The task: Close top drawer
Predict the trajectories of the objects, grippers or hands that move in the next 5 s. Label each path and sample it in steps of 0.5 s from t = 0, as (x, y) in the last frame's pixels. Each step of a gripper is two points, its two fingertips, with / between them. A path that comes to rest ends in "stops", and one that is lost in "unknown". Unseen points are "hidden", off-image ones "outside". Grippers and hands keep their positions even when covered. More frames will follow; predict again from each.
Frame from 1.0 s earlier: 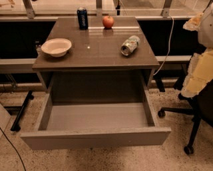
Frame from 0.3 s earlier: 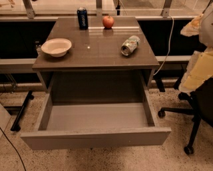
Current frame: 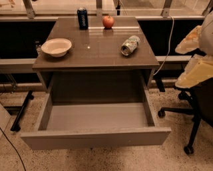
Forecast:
gray wooden drawer: (97, 107) (97, 107) (97, 107) (97, 107) (97, 107) (97, 107) (97, 107) (97, 107) (97, 107) (97, 104) (97, 103)
robot gripper with yellow fingers: (176, 50)/(176, 85) (174, 79)/(175, 91) (171, 89)/(173, 94) (164, 100)/(166, 104) (158, 116)/(159, 120) (150, 130)/(151, 134) (148, 135)/(148, 138) (146, 137)/(146, 141) (141, 143)/(141, 147) (135, 138)/(135, 141) (132, 135)/(132, 138)

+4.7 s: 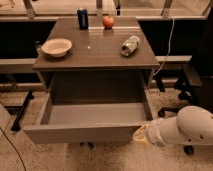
gray wooden drawer: (97, 103) (97, 103) (96, 99) (96, 94) (96, 92) (96, 89) (96, 86) (97, 84) (97, 80) (96, 78) (96, 77)
robot gripper with yellow fingers: (133, 136)/(133, 139) (131, 134)/(131, 137) (126, 127)/(127, 130) (123, 121)/(123, 123) (119, 116)/(119, 118) (116, 110)/(116, 112) (114, 106)/(114, 108) (113, 103)/(113, 105) (112, 99)/(112, 101) (110, 96)/(110, 98) (110, 96)/(110, 98)

